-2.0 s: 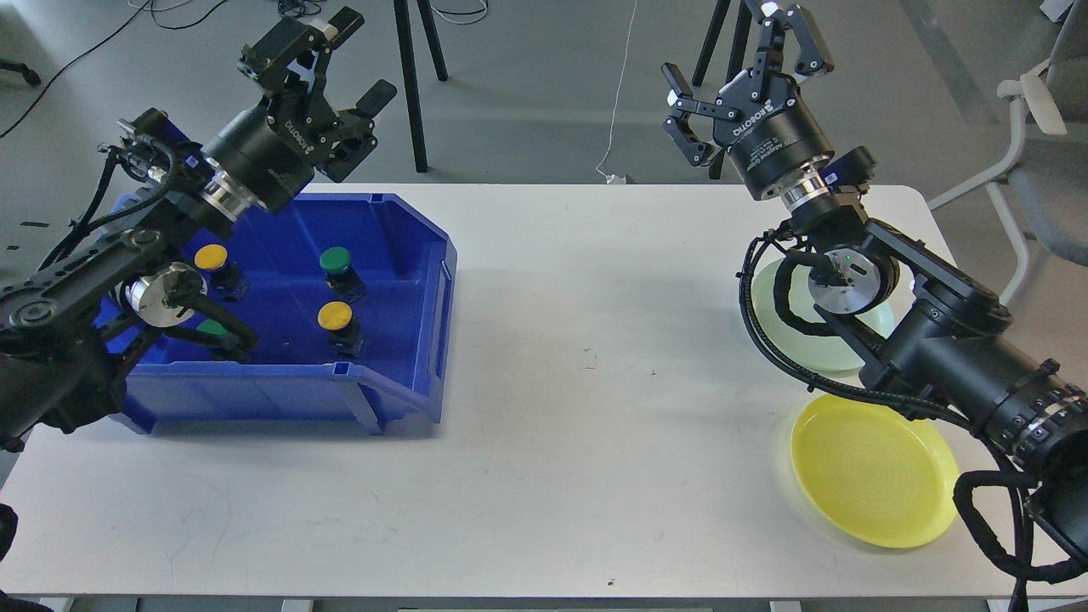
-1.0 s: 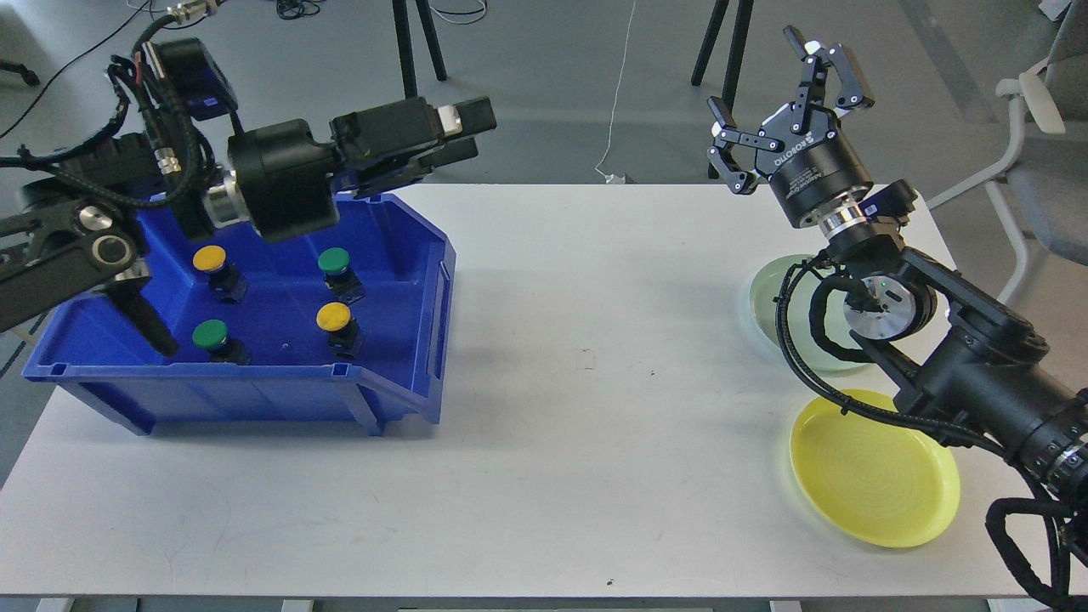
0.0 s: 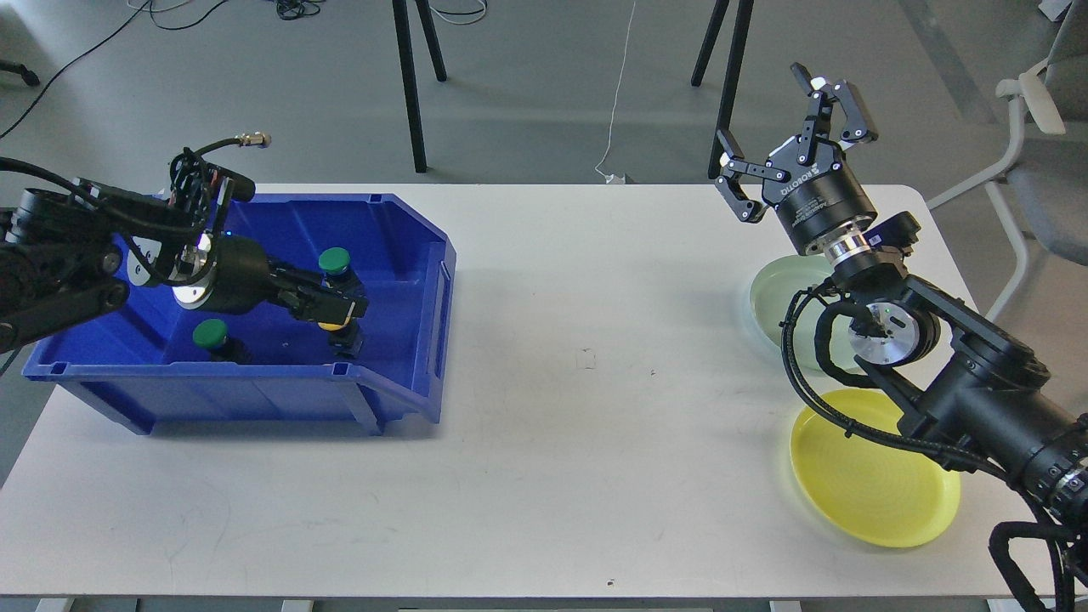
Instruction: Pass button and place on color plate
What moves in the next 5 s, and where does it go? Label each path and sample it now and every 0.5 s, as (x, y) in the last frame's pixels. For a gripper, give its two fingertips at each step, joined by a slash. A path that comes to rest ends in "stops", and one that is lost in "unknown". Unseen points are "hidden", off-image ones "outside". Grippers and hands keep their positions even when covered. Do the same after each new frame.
yellow push button: (340, 328) (343, 328) (343, 328) (343, 328) (339, 332) (321, 348) stops
robot's left gripper: (356, 308)/(312, 288) (350, 320)/(307, 301) (366, 329)/(325, 310) (361, 329)/(321, 311) (356, 319)/(343, 314) (353, 308)/(346, 306) (361, 313)/(340, 303) (353, 316)/(320, 302) (279, 275)/(237, 264) (241, 264)/(190, 253) (235, 262)/(181, 252)
robot's right gripper: (793, 69)/(724, 127) (793, 70)/(725, 128) (793, 78)/(725, 135) (793, 85)/(725, 142) (792, 86)/(724, 143) (792, 91)/(724, 148) (789, 93)/(721, 149) (790, 98)/(724, 153) stops

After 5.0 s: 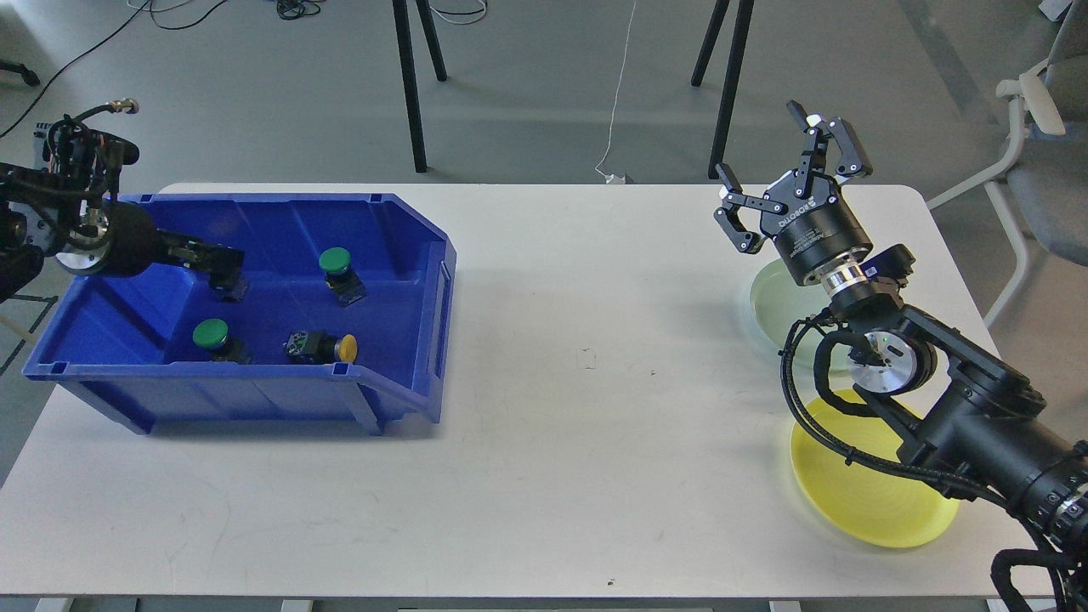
yellow push button: (219, 272) (221, 271) (223, 270) (221, 272) (218, 272) (222, 272) (227, 272) (235, 270) (237, 269) stops
robot's left gripper: (234, 261)/(180, 252) (244, 276)/(192, 270) (243, 273)/(190, 267) (233, 273)/(180, 267) (225, 264)/(170, 258) (237, 269)/(187, 263) (237, 270)/(200, 266) (230, 281)/(210, 279) (238, 283)/(200, 279) (256, 269)/(208, 266) (266, 264)/(220, 262)

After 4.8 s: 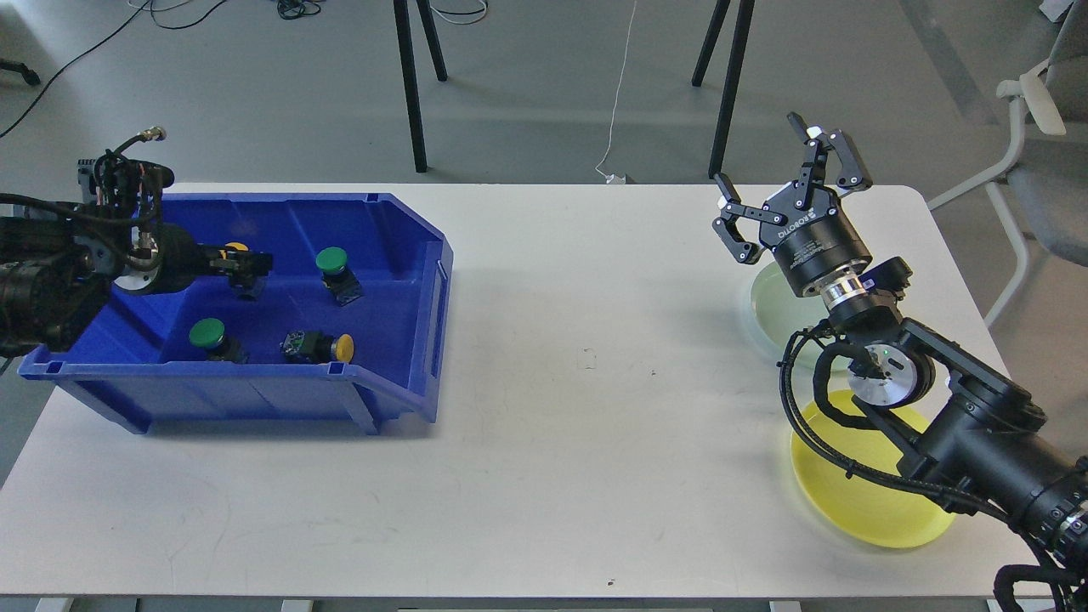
yellow push button: (243, 270) (246, 271) (247, 272) (246, 283) (278, 287) (416, 265) (555, 244) (601, 236) (595, 223) stops
robot's left gripper: (261, 265)/(213, 263) (265, 260)/(228, 259) (254, 262)/(235, 261) (252, 268)/(237, 268) (254, 265)/(241, 266) (297, 95)/(289, 102) (567, 197)/(565, 211) (586, 219)/(584, 234) (565, 199)/(564, 214) stops
robot's right gripper: (790, 117)/(722, 171) (790, 122)/(723, 175) (790, 122)/(723, 175) (795, 119)/(726, 172) (794, 119)/(725, 173) (803, 109)/(730, 162) (820, 100)/(757, 162) (716, 140)/(670, 203) (690, 184)/(643, 246) (652, 185)/(608, 248) (627, 179)/(583, 241)

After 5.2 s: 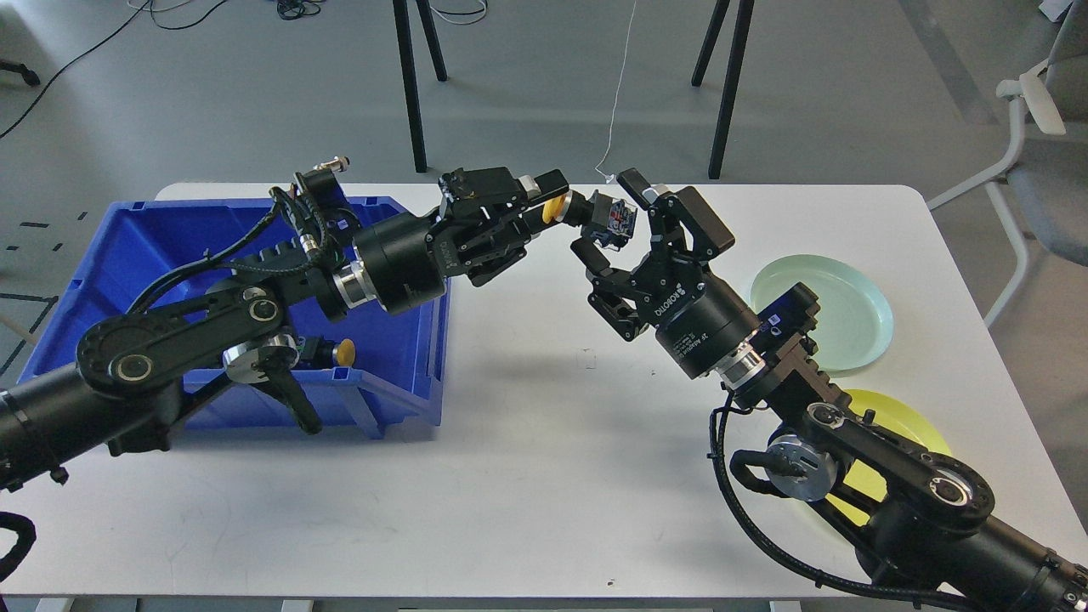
yellow push button: (590, 216) (590, 216) (590, 214) (639, 205) (754, 311) (875, 427) (897, 451) (885, 445) (847, 463) (836, 469) (836, 469)
robot's left gripper: (561, 199)/(561, 214) (561, 198)/(561, 213) (558, 189)/(558, 231) (556, 182)/(557, 233) (549, 177)/(553, 229) (554, 178)/(557, 230) (554, 178)/(557, 230) (554, 178)/(557, 230) (509, 148)/(512, 199) (340, 233)/(308, 244) (253, 303)/(207, 292)
robot's right gripper: (612, 179)/(579, 227) (592, 201)/(592, 202) (593, 200)/(593, 200) (638, 194)/(638, 194) (827, 259)/(827, 259) (908, 434)/(908, 434) (928, 436)/(913, 464) (950, 427)/(914, 486) (961, 240)/(891, 299) (925, 131)/(836, 189) (916, 140)/(829, 196)

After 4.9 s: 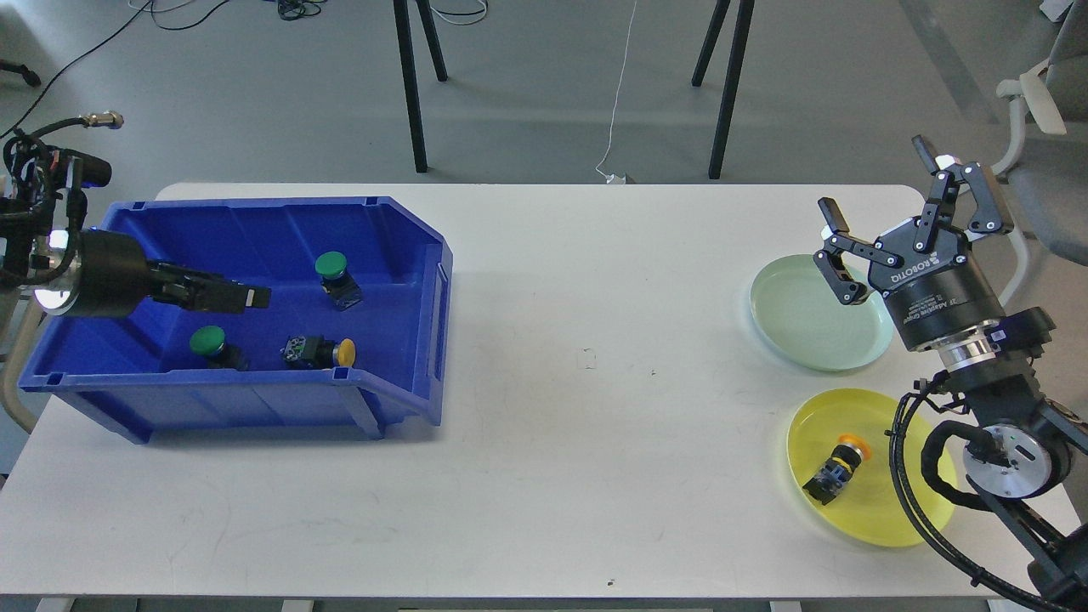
green push button: (216, 350) (216, 350) (216, 350) (216, 350) (216, 350) (218, 350) (219, 350) (225, 349) (226, 347) (262, 288) (325, 144)
robot's left gripper: (259, 299)/(214, 289) (237, 316)/(189, 301) (235, 330)/(187, 315) (237, 336)/(189, 321) (241, 333)/(194, 318) (239, 342)/(191, 327) (235, 351)/(190, 338) (231, 345)/(206, 338) (224, 341)/(215, 338) (257, 280)/(248, 278) (317, 107)/(311, 108)

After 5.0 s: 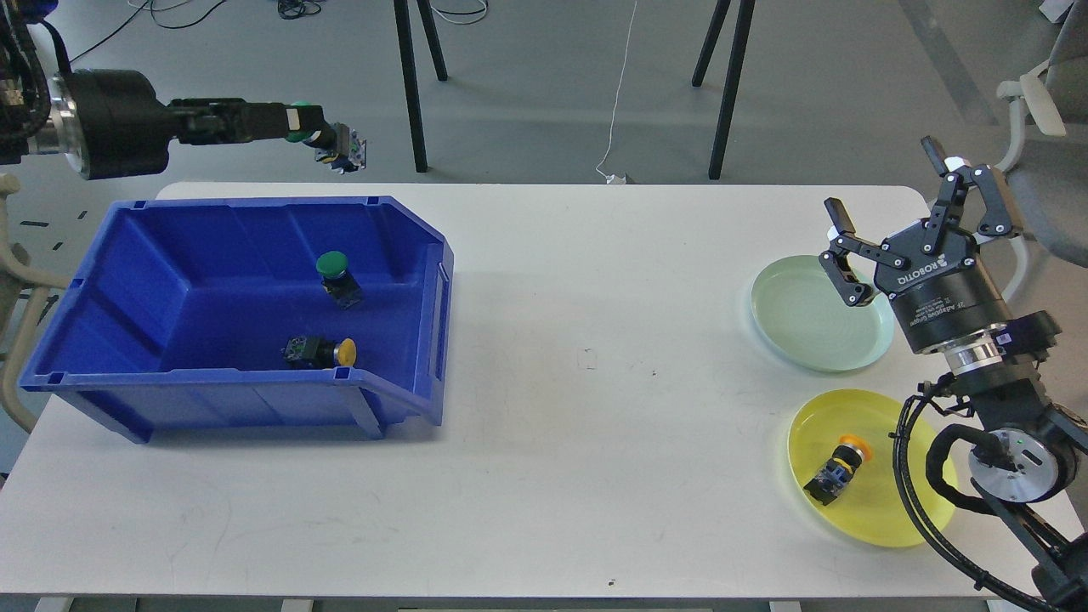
green push button: (326, 139) (589, 183) (638, 220) (651, 232) (649, 231) (649, 231) (646, 231) (648, 231) (780, 250) (878, 286) (867, 291)
robot's left gripper: (321, 103)/(315, 104) (555, 164)/(554, 172) (625, 219)/(623, 226) (620, 215)/(619, 223) (620, 214)/(618, 222) (619, 214)/(617, 222) (617, 209)/(616, 219) (610, 183)/(606, 233) stops
robot's right gripper: (924, 142)/(835, 197) (907, 132)/(823, 191) (740, 187)/(675, 247) (700, 186)/(633, 249) (695, 188)/(627, 251) (662, 193)/(631, 222) (642, 211)/(642, 212) (644, 214)/(643, 215) (807, 216)/(806, 216) (884, 278)/(883, 280) (875, 271)/(873, 299)

